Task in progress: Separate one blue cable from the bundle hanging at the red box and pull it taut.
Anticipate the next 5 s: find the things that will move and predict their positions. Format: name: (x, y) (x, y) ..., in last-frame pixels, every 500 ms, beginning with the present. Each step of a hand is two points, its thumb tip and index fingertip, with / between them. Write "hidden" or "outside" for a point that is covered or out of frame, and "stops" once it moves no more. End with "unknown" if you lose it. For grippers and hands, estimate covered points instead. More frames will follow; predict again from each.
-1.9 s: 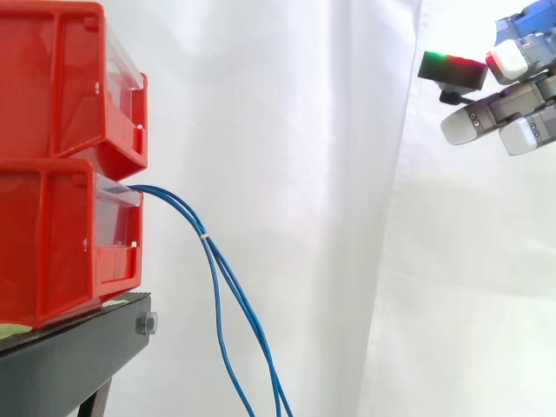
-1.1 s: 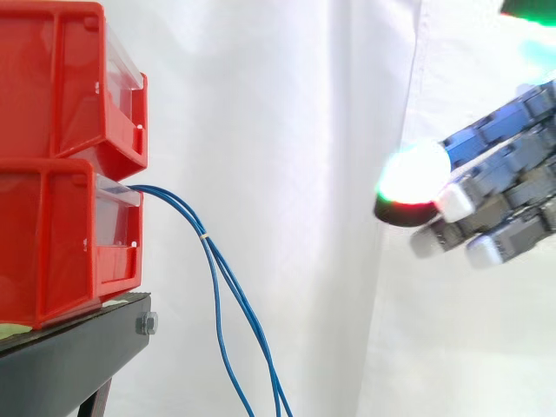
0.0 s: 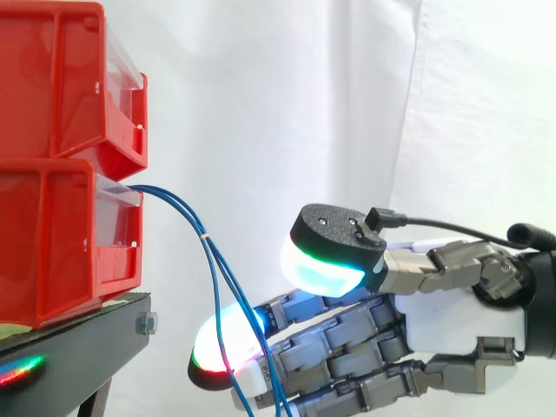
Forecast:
blue cable: (232, 277) (232, 277) (232, 276) (233, 274) (233, 272) (236, 272) (249, 271) (263, 266) (270, 260) (274, 259) (283, 253)
blue cable: (229, 281) (229, 281) (229, 280) (230, 278) (231, 276) (234, 276) (247, 273) (260, 267) (267, 262) (272, 258) (280, 252)
blue cable with yellow tape: (215, 283) (215, 283) (216, 283) (216, 280) (214, 279) (206, 281) (199, 280) (196, 281) (194, 281) (191, 281) (189, 281)
five-fingered robot hand: (297, 264)/(208, 346) (246, 247)/(153, 346) (247, 222)/(144, 333) (253, 212)/(156, 311) (263, 215)/(174, 298) (270, 229)/(189, 295) (267, 211)/(193, 271) (267, 198)/(210, 255) (266, 208)/(227, 252) (264, 230)/(236, 250) (265, 212)/(249, 247)

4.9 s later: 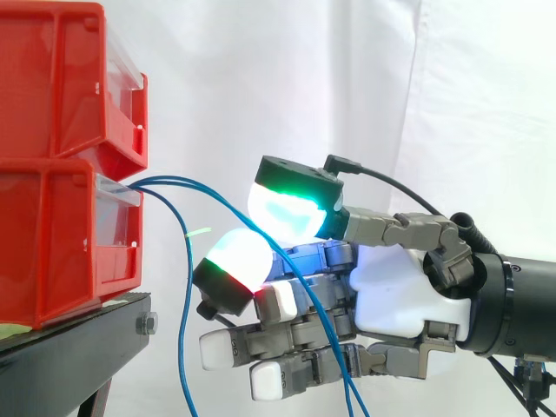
blue cable: (283, 254) (282, 252) (290, 251) (297, 245) (297, 236) (298, 228) (291, 235) (283, 247) (292, 243) (326, 217) (333, 201)
blue cable: (281, 253) (278, 250) (283, 246) (288, 241) (288, 233) (288, 226) (283, 236) (275, 250) (285, 249) (320, 225) (326, 210)
five-fingered robot hand: (262, 214)/(248, 247) (275, 203)/(250, 247) (271, 206)/(259, 247) (263, 204)/(261, 239) (259, 193)/(255, 227) (255, 182)/(248, 215) (261, 199)/(248, 226) (269, 223)/(251, 243) (275, 216)/(260, 241) (280, 162)/(280, 209) (301, 157)/(285, 194)

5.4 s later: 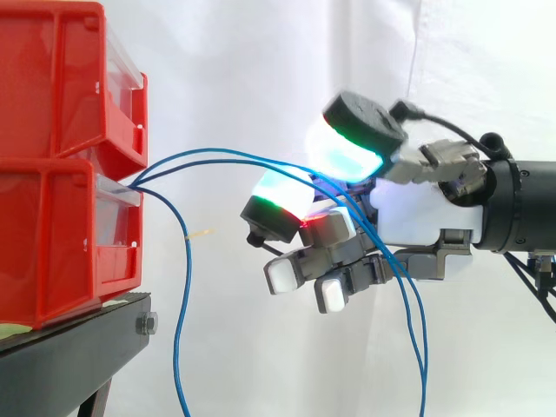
blue cable: (338, 189) (351, 184) (347, 184) (343, 183) (346, 187) (345, 186) (344, 186) (348, 194) (349, 197) (349, 204) (356, 200)
blue cable: (332, 197) (344, 187) (339, 184) (335, 182) (341, 185) (341, 185) (341, 186) (344, 192) (345, 195) (344, 201) (351, 197)
five-fingered robot hand: (319, 153)/(288, 182) (292, 134)/(295, 166) (290, 137)/(297, 169) (289, 139)/(298, 172) (295, 144)/(298, 174) (291, 126)/(298, 175) (288, 139)/(299, 178) (292, 148)/(300, 183) (296, 144)/(300, 185) (306, 155)/(300, 192) (318, 157)/(308, 189)

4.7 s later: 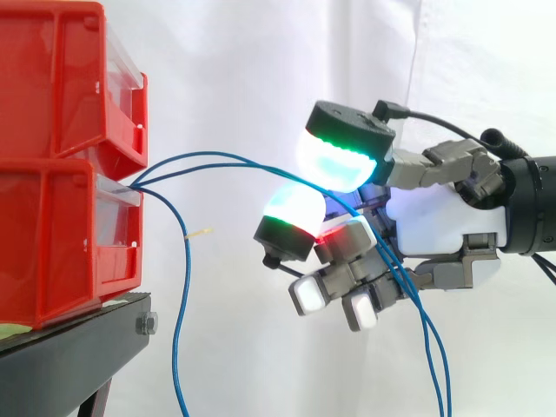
blue cable: (349, 208) (361, 195) (373, 181) (380, 167) (371, 165) (367, 203) (358, 229) (354, 237) (354, 238) (355, 237) (362, 238)
blue cable: (344, 205) (356, 192) (368, 178) (348, 189) (228, 274) (223, 278) (215, 280) (210, 280) stops
five-fingered robot hand: (312, 164)/(301, 196) (322, 152)/(314, 184) (332, 140)/(327, 171) (339, 128)/(336, 158) (339, 129)/(336, 157) (361, 182)/(355, 209) (378, 219)/(369, 245) (383, 230)/(374, 256) stops

